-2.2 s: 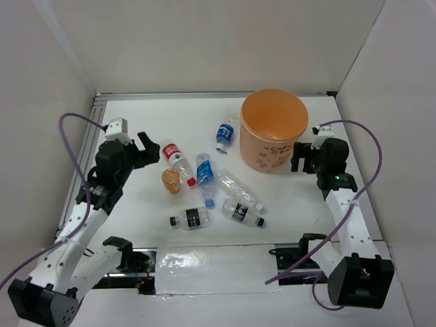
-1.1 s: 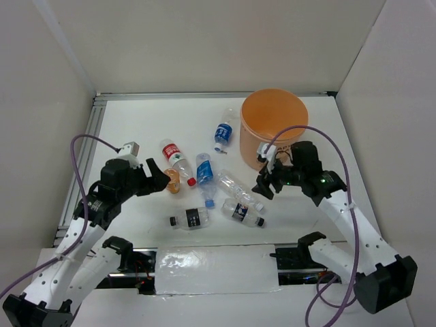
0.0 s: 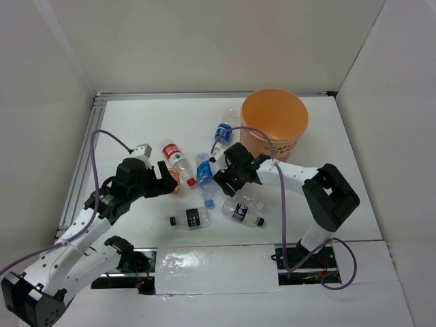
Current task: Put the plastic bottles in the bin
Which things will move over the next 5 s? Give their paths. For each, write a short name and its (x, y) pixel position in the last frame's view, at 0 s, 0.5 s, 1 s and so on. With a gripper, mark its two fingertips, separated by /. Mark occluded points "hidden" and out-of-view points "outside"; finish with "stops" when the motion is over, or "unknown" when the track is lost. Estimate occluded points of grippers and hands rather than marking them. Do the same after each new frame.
clear unlabelled bottle: (241, 191) (234, 163) (229, 105) (268, 99) hidden hidden hidden hidden hidden hidden hidden
small orange bottle: (171, 181) (171, 181) (171, 181) (171, 180) (176, 172) (208, 112) (264, 109) hidden hidden hidden hidden
black-label bottle: (243, 213) (243, 213) (243, 213) (243, 213) (243, 213) (243, 213) (243, 213) (243, 212) (243, 212) (240, 172) (253, 114)
robot's left gripper: (157, 185)/(176, 182) (156, 176)/(178, 174) (157, 177)/(178, 176) (159, 179)/(180, 178) (165, 178)/(181, 178) (207, 102)/(223, 107) (254, 110)/(273, 117) (211, 124)/(234, 131) (169, 203)/(189, 195) (177, 229)/(197, 215) (179, 226)/(198, 212)
robot's right gripper: (225, 193)/(234, 182) (216, 167)/(221, 153) (220, 90)/(230, 74) (254, 100)/(270, 87) (268, 116)/(281, 103) (270, 163)/(278, 144) (268, 183)/(274, 165) (242, 205)/(245, 188) (231, 217)/(237, 203) (220, 162)/(226, 149) (247, 96)/(259, 83)

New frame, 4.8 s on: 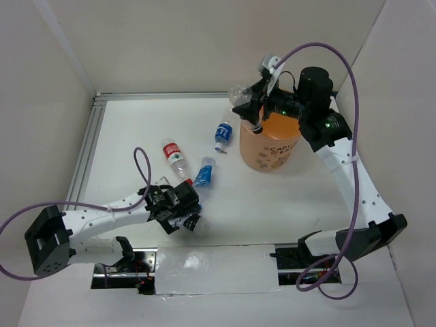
orange bin: (273, 129) (273, 129) (273, 129) (273, 129) (273, 129) (273, 129) (273, 129) (273, 129) (273, 129) (274, 129) (292, 119)
black-label bottle: (246, 109) (266, 126) (278, 131) (278, 131) (279, 133) (280, 134) (281, 135) (281, 135) (281, 135) hidden (299, 121)
black-label bottle: (191, 221) (190, 223) (197, 220) (243, 132) (272, 113) (268, 122) (267, 125) (267, 125) (268, 125) (269, 124) (288, 112)
blue-label bottle with blue cap: (203, 183) (203, 183) (203, 183) (203, 183) (203, 183) (203, 183) (203, 183) (206, 182) (213, 169) (215, 134) (271, 87)
robot's left gripper: (179, 227)/(197, 212) (182, 226)/(198, 215) (190, 222)/(207, 216) (246, 114)/(263, 112) (259, 100)/(281, 102) (223, 97)/(249, 98) (138, 175)/(160, 166) (139, 186)/(160, 176) (151, 184)/(171, 174) (160, 175)/(180, 165) (167, 161)/(186, 153)
robot's right gripper: (233, 107)/(243, 92) (263, 104)/(280, 90) (278, 120)/(294, 105) (288, 150)/(288, 150) (280, 168)/(290, 149) (243, 187)/(247, 166) (207, 185)/(222, 173) (198, 172)/(214, 170) (205, 167)/(210, 166) (204, 126)/(208, 122) (262, 77)/(268, 75)

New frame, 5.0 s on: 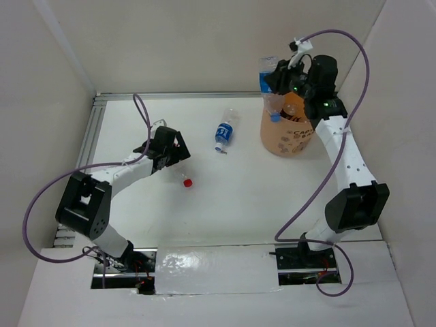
orange bin: (292, 119) (296, 115) (296, 115) (296, 115) (296, 115) (296, 115) (296, 116) (292, 121) (287, 128) stops
blue-label bottle with blue cap: (270, 88) (280, 67) (284, 101) (288, 113) (290, 113) (291, 113) (290, 114) (285, 118) (277, 125) stops
red-label bottle with red cap: (176, 161) (176, 161) (178, 161) (187, 153) (225, 87) (260, 54) (267, 58) (267, 59) (271, 71) (276, 94) (276, 113)
robot's left gripper: (167, 161)/(186, 153) (168, 162)/(187, 154) (170, 166)/(186, 161) (182, 157)/(191, 156) (227, 78)/(236, 76) (261, 57)/(271, 56) (266, 62)/(276, 60) (267, 63)/(276, 61) (267, 81)/(277, 80) (269, 90)/(288, 91) (238, 89)/(258, 88)
robot's right gripper: (262, 77)/(268, 75) (275, 53)/(280, 50) (278, 83)/(294, 76) (280, 107)/(293, 97) (293, 101)/(310, 88) (298, 125)/(311, 107) (284, 143)/(288, 123) (274, 151)/(274, 130) (275, 153)/(277, 129) (288, 153)/(297, 131) (301, 144)/(315, 127)

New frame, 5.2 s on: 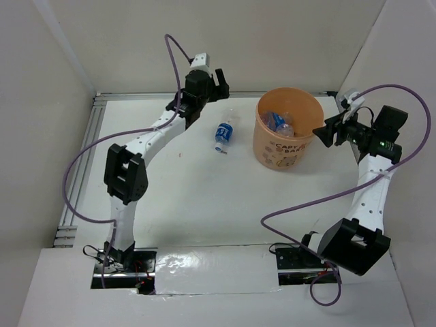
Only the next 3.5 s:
blue-label bottle with white cap: (225, 130) (227, 130) (225, 126) (245, 107) (283, 84) (290, 95) (294, 112) (294, 112)
robot's left gripper: (210, 90)/(229, 87) (219, 127)/(237, 128) (213, 134)/(228, 135) (240, 90)/(257, 91) (277, 91)/(292, 91) (279, 97)/(296, 97) (275, 98)/(294, 99) (208, 113)/(228, 122)
robot's right gripper: (313, 130)/(325, 121) (321, 120)/(336, 110) (321, 120)/(335, 111) (321, 130)/(322, 130) (318, 138)/(319, 137) (313, 143)/(320, 138) (309, 147)/(323, 138) (314, 146)/(334, 142)

